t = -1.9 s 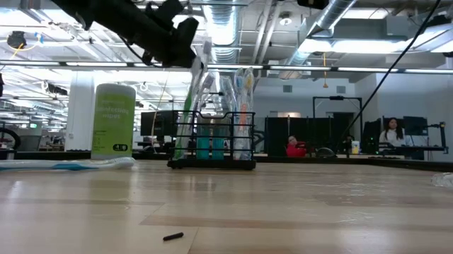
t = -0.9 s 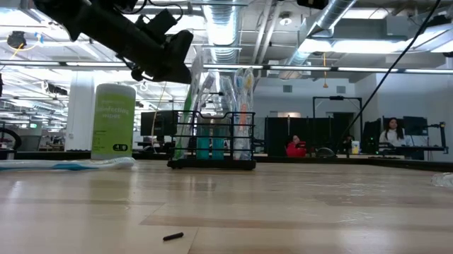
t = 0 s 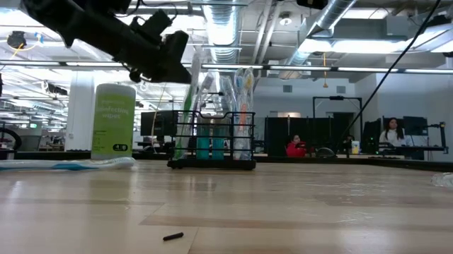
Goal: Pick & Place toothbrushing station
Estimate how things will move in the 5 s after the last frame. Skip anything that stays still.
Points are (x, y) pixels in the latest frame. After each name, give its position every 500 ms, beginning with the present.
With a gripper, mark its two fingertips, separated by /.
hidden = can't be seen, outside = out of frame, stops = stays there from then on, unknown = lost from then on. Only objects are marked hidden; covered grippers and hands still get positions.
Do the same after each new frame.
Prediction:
robot's left gripper: (193, 83)/(193, 83) (192, 85)/(192, 85) (194, 95)/(194, 95) (196, 97)/(197, 97) (191, 98)/(200, 97) (181, 84)/(190, 82) (172, 69)/(177, 63) (128, 90)/(130, 84) (74, 109)/(75, 103) (58, 151)/(57, 151) (63, 163)/(62, 164)
robot's right gripper: outside outside outside/(277, 1) outside/(276, 3) outside/(277, 3) outside/(277, 3) outside/(271, 1) outside outside stops

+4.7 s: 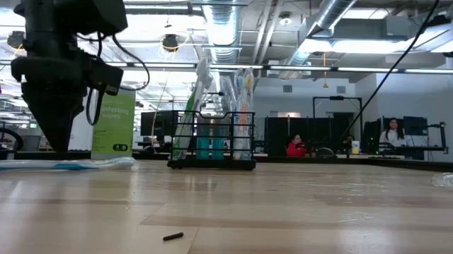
blue toothbrush in clear wrapper: (64, 165) (63, 165) (63, 165) (66, 153) (74, 130) (91, 106) (122, 71) hidden hidden hidden hidden
robot's left gripper: (62, 154)/(61, 153) (65, 168)/(64, 169) (58, 177)/(57, 177) (63, 169)/(63, 169) (82, 133)/(82, 133) (101, 111)/(101, 110) (131, 77)/(131, 76) (164, 26)/(164, 25) outside outside outside

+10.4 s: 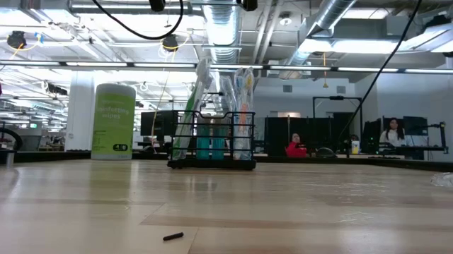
blue toothbrush in clear wrapper: hidden hidden hidden hidden hidden hidden (238, 10) (243, 34) (243, 46) (241, 58) (239, 77)
robot's left gripper: outside outside outside outside outside outside outside (246, 5)/(246, 4) (248, 28)/(248, 28) (245, 32)/(246, 32) (242, 52)/(243, 52)

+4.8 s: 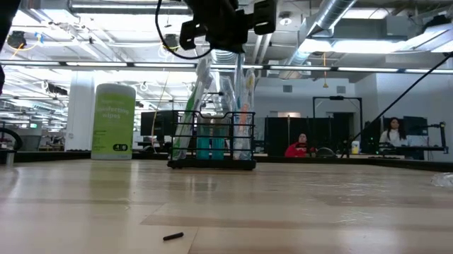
blue toothbrush in clear wrapper: (239, 73) (240, 82) (239, 96) (239, 102) (239, 105) (239, 111) (239, 113) stops
robot's left gripper: (243, 49)/(243, 49) (245, 59)/(246, 59) (244, 68)/(245, 68) (247, 78)/(247, 77) (249, 80)/(250, 80) (248, 87)/(249, 87) (247, 91)/(247, 91) (248, 98)/(250, 98) (245, 97)/(254, 97) (243, 84)/(257, 82) (244, 68)/(258, 65)

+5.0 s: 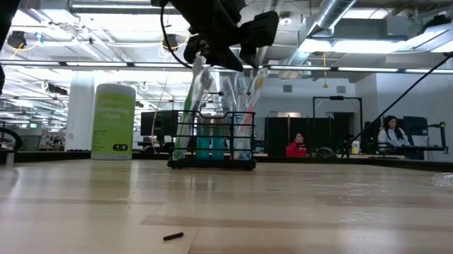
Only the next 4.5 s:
robot's left gripper: (244, 68)/(258, 65) (248, 44)/(262, 37) outside outside outside outside outside stops
robot's right gripper: outside outside outside/(384, 10) outside outside outside outside outside outside outside

